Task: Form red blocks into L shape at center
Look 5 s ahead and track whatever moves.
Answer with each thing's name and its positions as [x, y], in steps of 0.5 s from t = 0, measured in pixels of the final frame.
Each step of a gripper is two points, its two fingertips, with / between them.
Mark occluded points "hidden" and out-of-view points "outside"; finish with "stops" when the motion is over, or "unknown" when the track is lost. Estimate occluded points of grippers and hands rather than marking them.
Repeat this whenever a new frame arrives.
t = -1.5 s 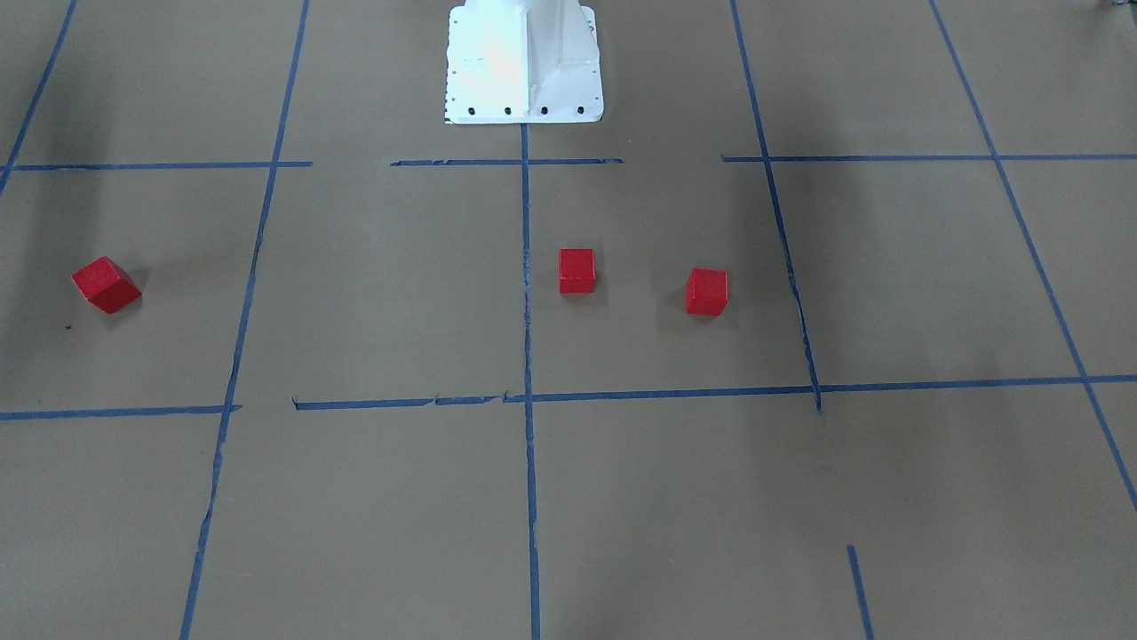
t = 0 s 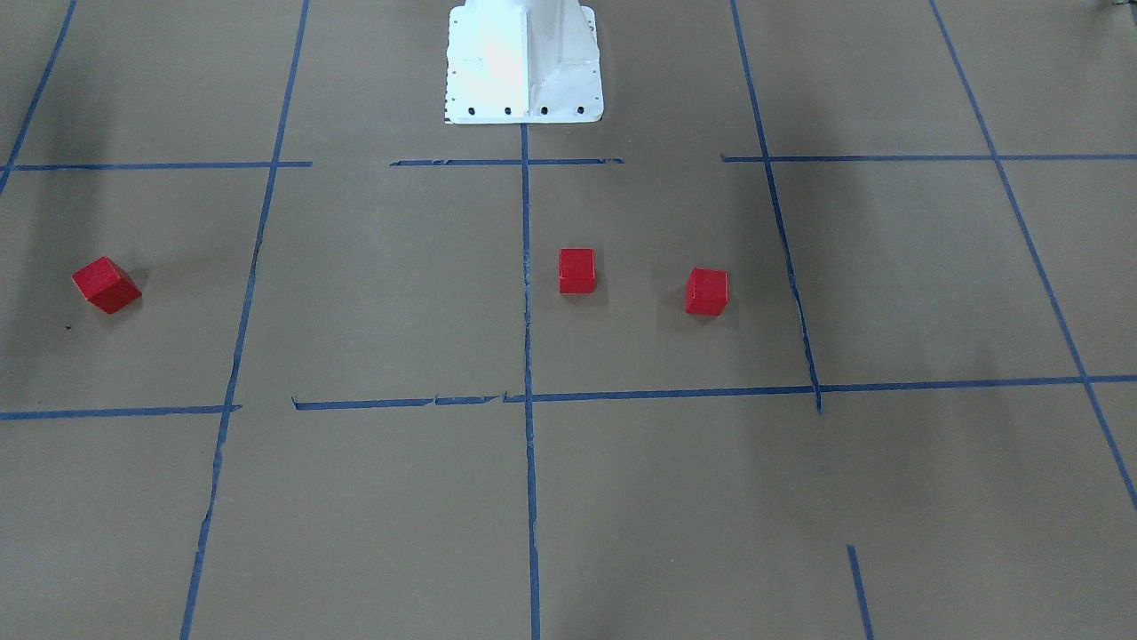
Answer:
red block: [107, 284] [107, 284] [107, 284] [107, 284] [107, 284] [107, 284] [108, 283] [115, 280] [121, 277] [256, 265] [397, 252]
robot's right gripper: outside outside outside [12, 213]/outside [82, 235]/[10, 267] [111, 258]/[44, 291] [122, 261]/[58, 294] [136, 268]/[75, 301] [137, 274]/[100, 294] [243, 258]/[206, 276] [420, 249]/[384, 256]

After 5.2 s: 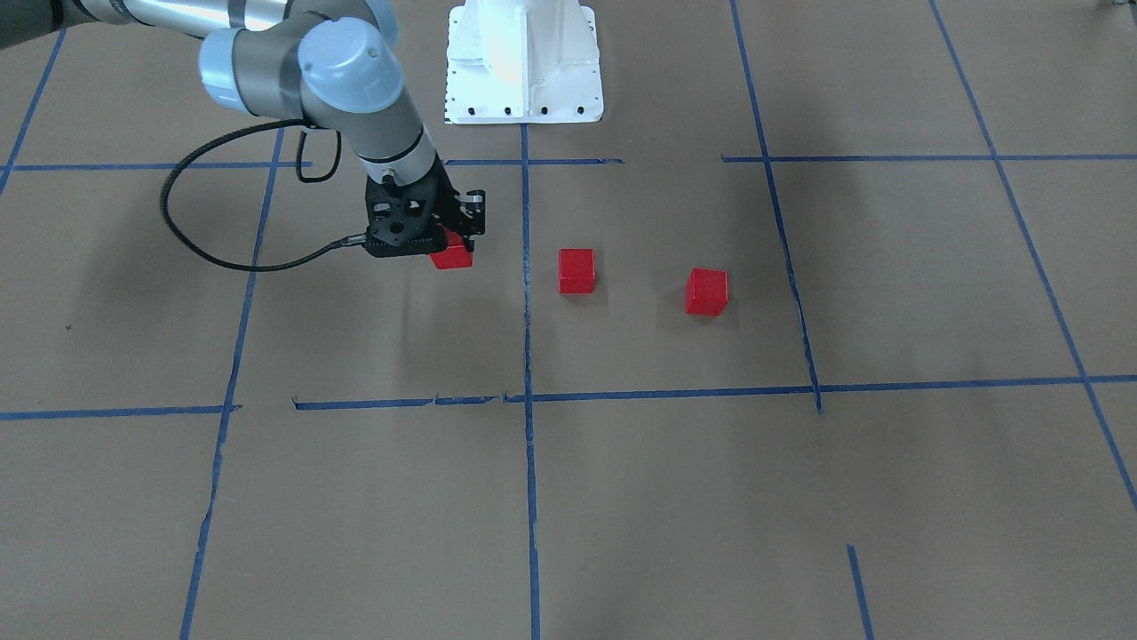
red block: [451, 247] [481, 237] [510, 227] [524, 224] stops
robot's left gripper: outside/[1134, 186] outside/[1131, 185] outside/[1129, 185] outside/[1129, 184] outside/[1129, 184] outside/[1124, 182] outside/[1121, 178] outside/[1119, 176] outside/[1089, 186] [998, 216]/[935, 196] [778, 215]/[712, 200]
robot's right gripper: [465, 251]/[428, 254] [518, 241]/[482, 241] [534, 236]/[500, 234] [543, 233]/[509, 232] [546, 233]/[512, 233] [542, 236]/[508, 237] [546, 235]/[506, 236] [558, 228]/[499, 231] [510, 203]/[442, 210] [406, 202]/[333, 212] [299, 218]/[225, 231]

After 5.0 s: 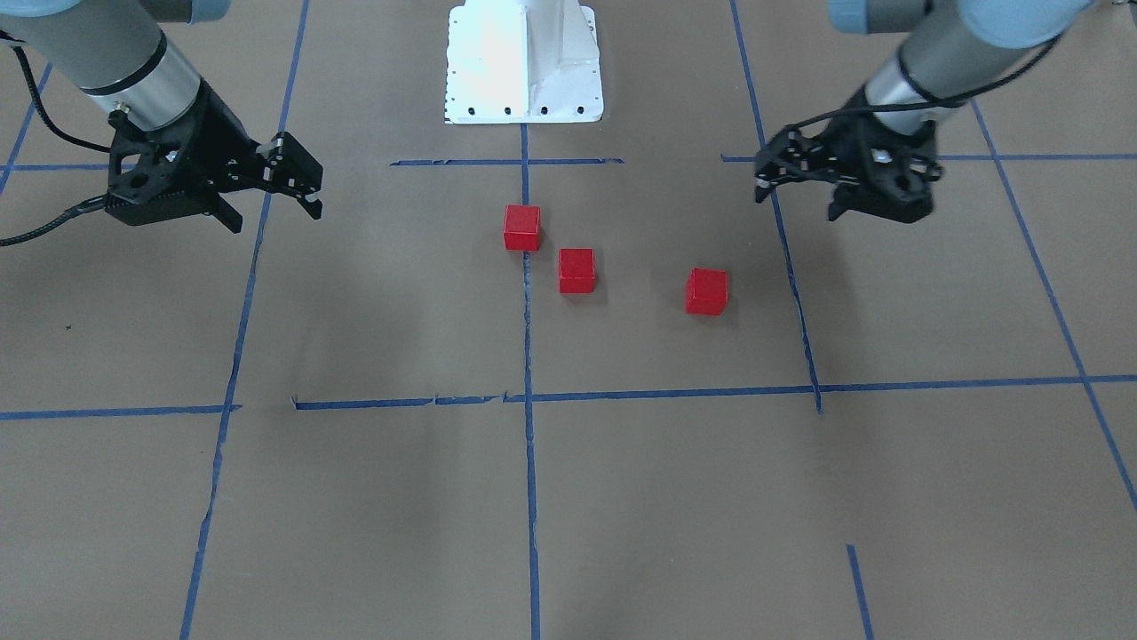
red block: [576, 270] [576, 270] [576, 270] [576, 270] [570, 270] [552, 271] [539, 271] [535, 266] [531, 261] stops
robot's left gripper: [768, 215]/[703, 199] [650, 223]/[588, 218] [613, 252]/[553, 254] [604, 268]/[546, 272] [596, 274]/[545, 278] [569, 279]/[534, 281] [549, 271]/[514, 274] [543, 267]/[509, 269] stops
robot's right gripper: [295, 218]/[221, 232] [250, 225]/[174, 238] [247, 223]/[171, 237] stops

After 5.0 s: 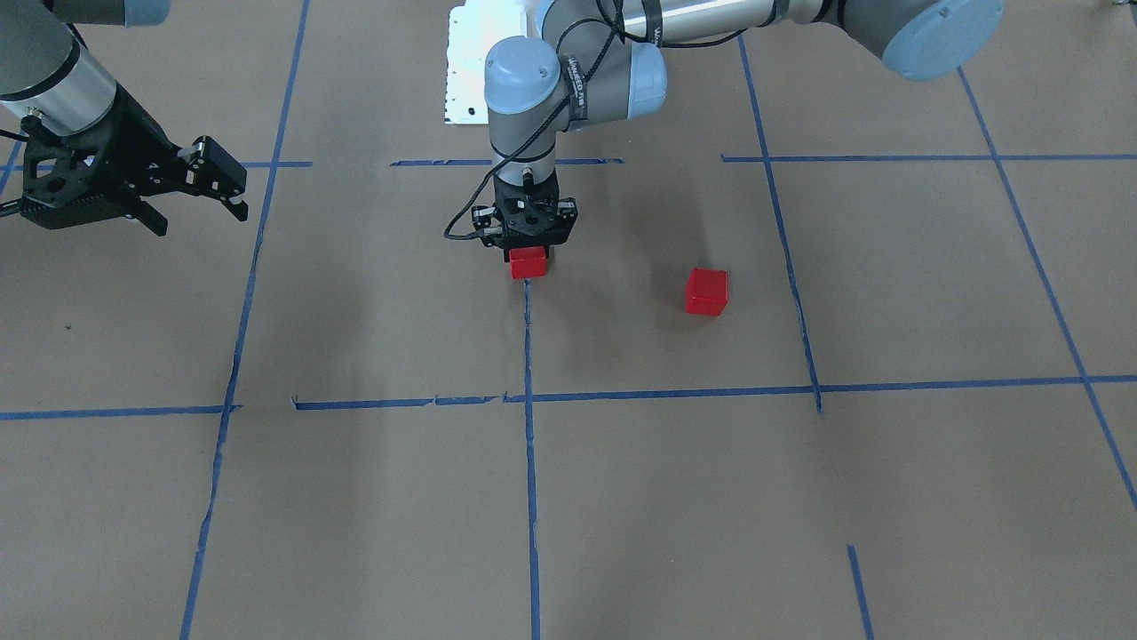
red block: [707, 292] [707, 292] [707, 292] [707, 292] [707, 292] [707, 292] [707, 292] [707, 292] [707, 292] [699, 288] [671, 278]
robot's left gripper: [540, 261]/[506, 264] [542, 259]/[504, 263] [549, 253]/[492, 258] [579, 250]/[519, 252] [667, 263]/[606, 258] [731, 280]/[670, 274] [753, 288]/[692, 282] [752, 294]/[692, 289] [743, 299]/[684, 296] [735, 298]/[680, 295] [712, 296]/[676, 293]

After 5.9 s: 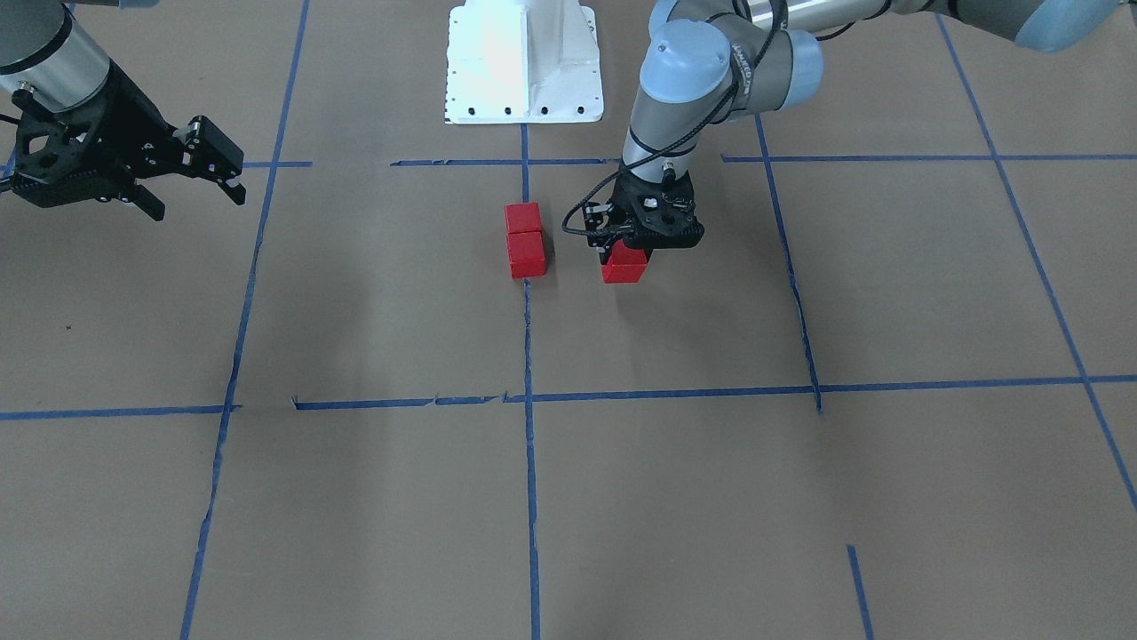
red block: [624, 260] [609, 251] [595, 242] [581, 233] [577, 239] [573, 245] [569, 245] stops
robot's left gripper: [629, 253]/[596, 262] [608, 234]/[591, 258] [597, 228]/[590, 255] [579, 224]/[579, 252] [568, 234]/[571, 262] [567, 237]/[570, 265] [565, 235]/[567, 263] stops

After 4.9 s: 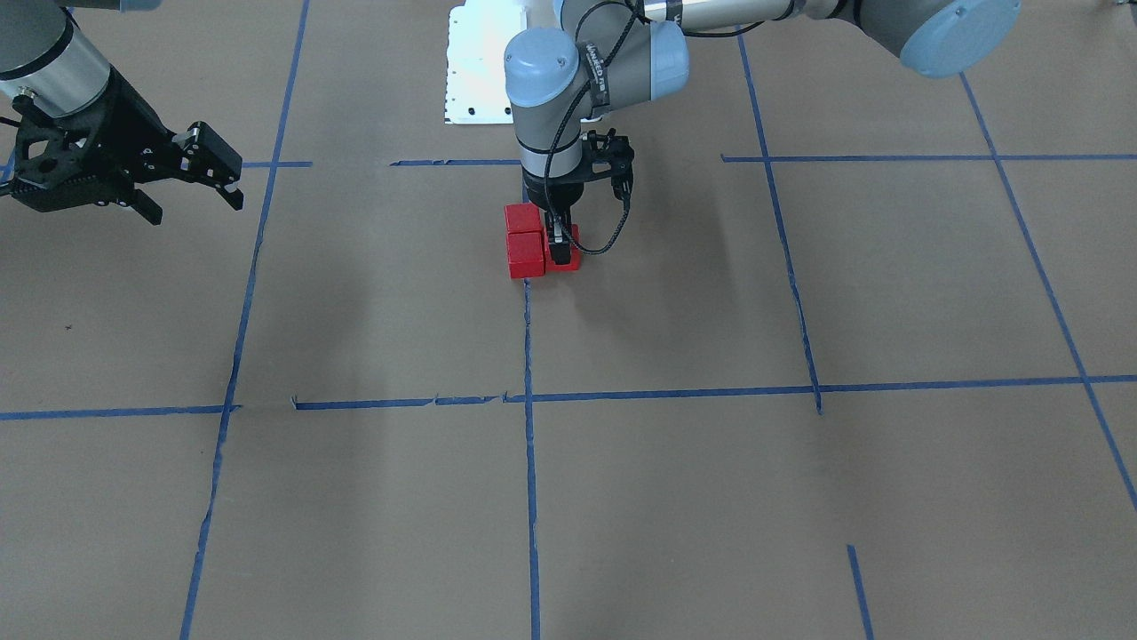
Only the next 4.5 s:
robot's left gripper: [559, 239]/[561, 267] [560, 242]/[562, 269] [561, 245]/[562, 275] [560, 232]/[560, 279] [566, 210]/[561, 257] [624, 164]/[599, 207] [729, 165]/[684, 196] [861, 181]/[800, 200] [1017, 199]/[945, 205] outside/[1091, 227]
robot's right gripper: [238, 205]/[162, 219] [238, 205]/[162, 219] [238, 205]/[162, 219] [239, 205]/[163, 219] [238, 205]/[161, 219] [186, 204]/[109, 212] [84, 199]/[6, 203] outside outside outside

